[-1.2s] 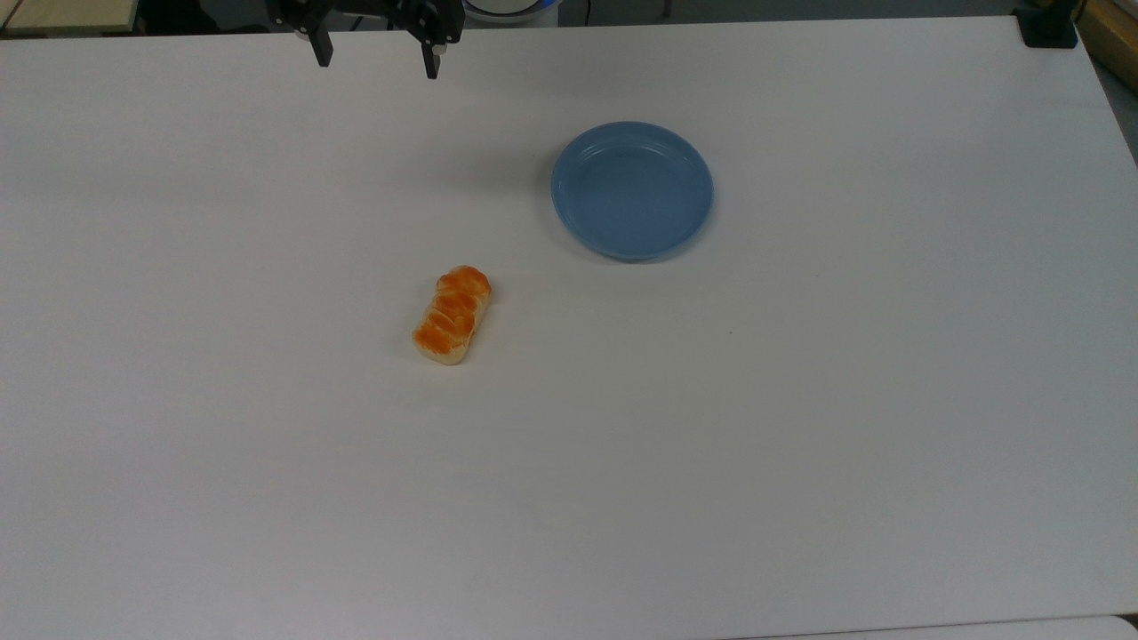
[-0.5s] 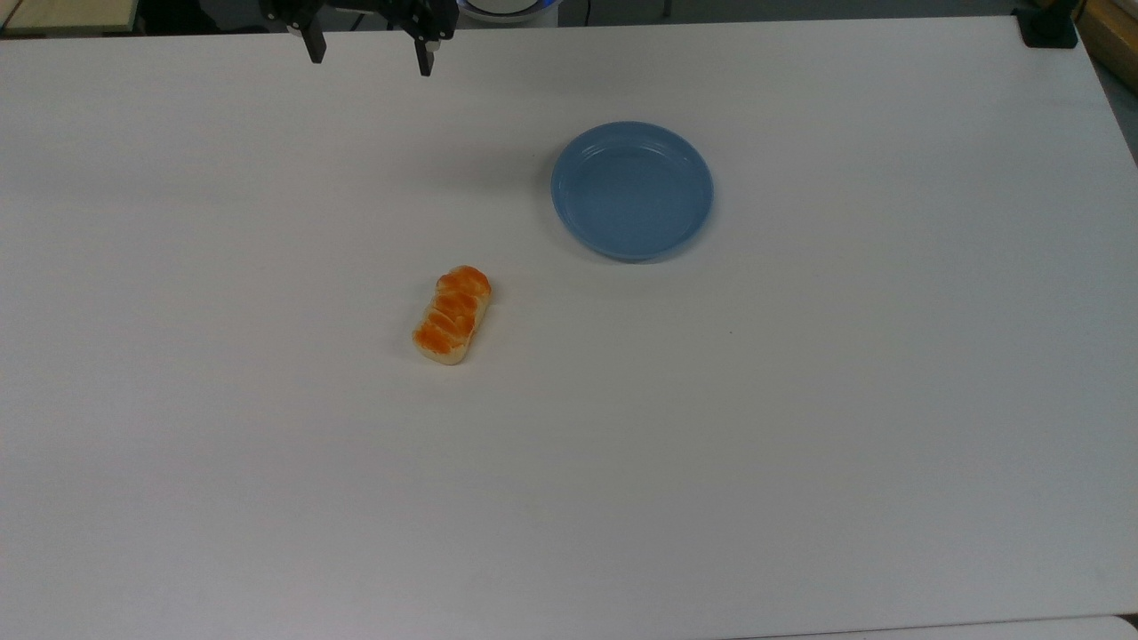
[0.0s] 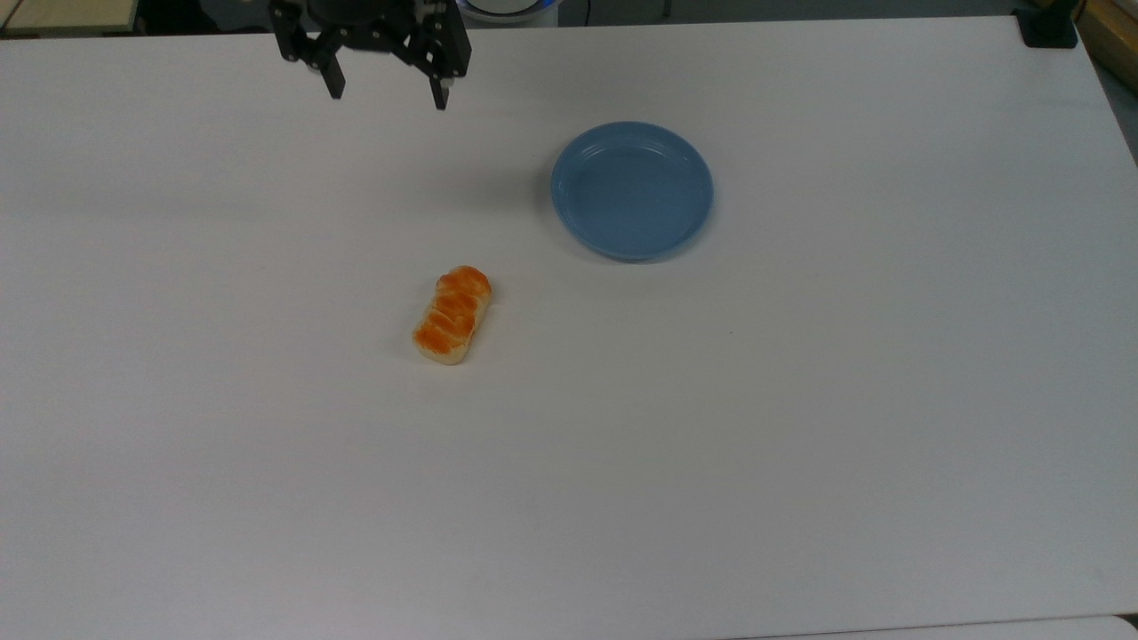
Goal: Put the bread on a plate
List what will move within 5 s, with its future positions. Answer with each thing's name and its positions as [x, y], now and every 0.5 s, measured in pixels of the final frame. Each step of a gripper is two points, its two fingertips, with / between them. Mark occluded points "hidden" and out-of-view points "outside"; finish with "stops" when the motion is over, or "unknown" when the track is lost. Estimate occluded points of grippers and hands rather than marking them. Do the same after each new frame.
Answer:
golden-topped bread roll: [452, 315] [452, 315] [452, 315] [452, 315] [452, 315] [452, 316] [455, 319] [469, 296] [515, 240] [582, 183] [631, 166]
gripper: [342, 91]/[436, 99] [389, 218]/[471, 237] [464, 284]/[536, 306] [462, 293]/[535, 316] [451, 293]/[523, 317] [442, 301]/[514, 325] [432, 319]/[491, 339] [460, 318]/[466, 319] [492, 239]/[496, 240] [580, 183]/[584, 183] [634, 155]/[637, 155]

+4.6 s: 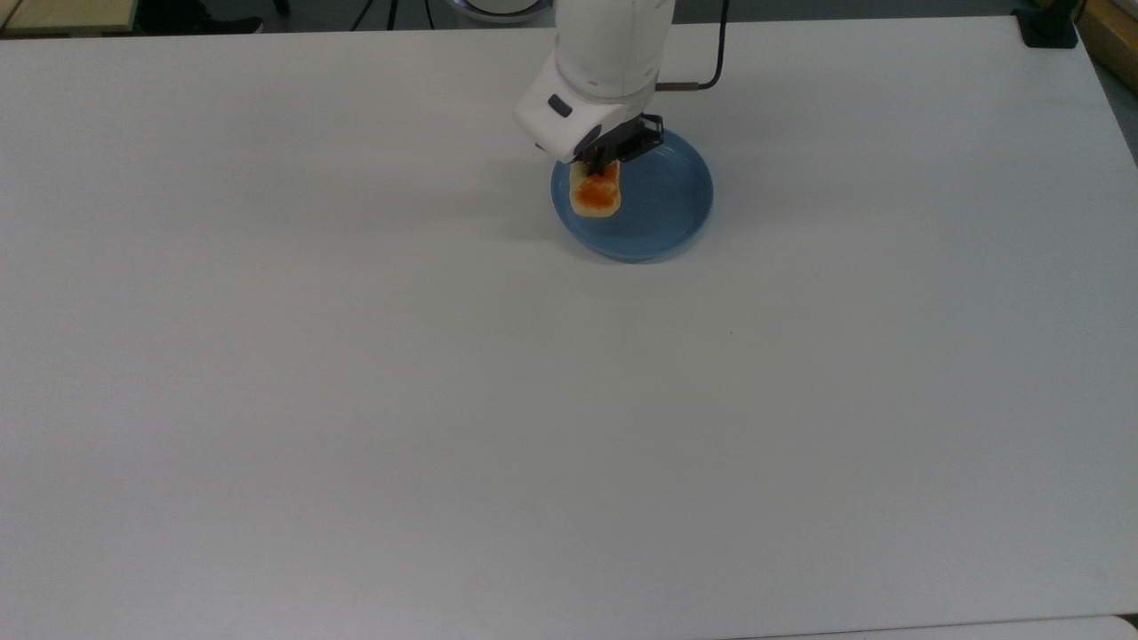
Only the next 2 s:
golden-topped bread roll: [597, 171] [640, 164] stops
gripper: [593, 170]/[597, 170] [639, 158]/[643, 159] [614, 169]/[664, 175] [524, 151]/[606, 160] [379, 117]/[469, 128]

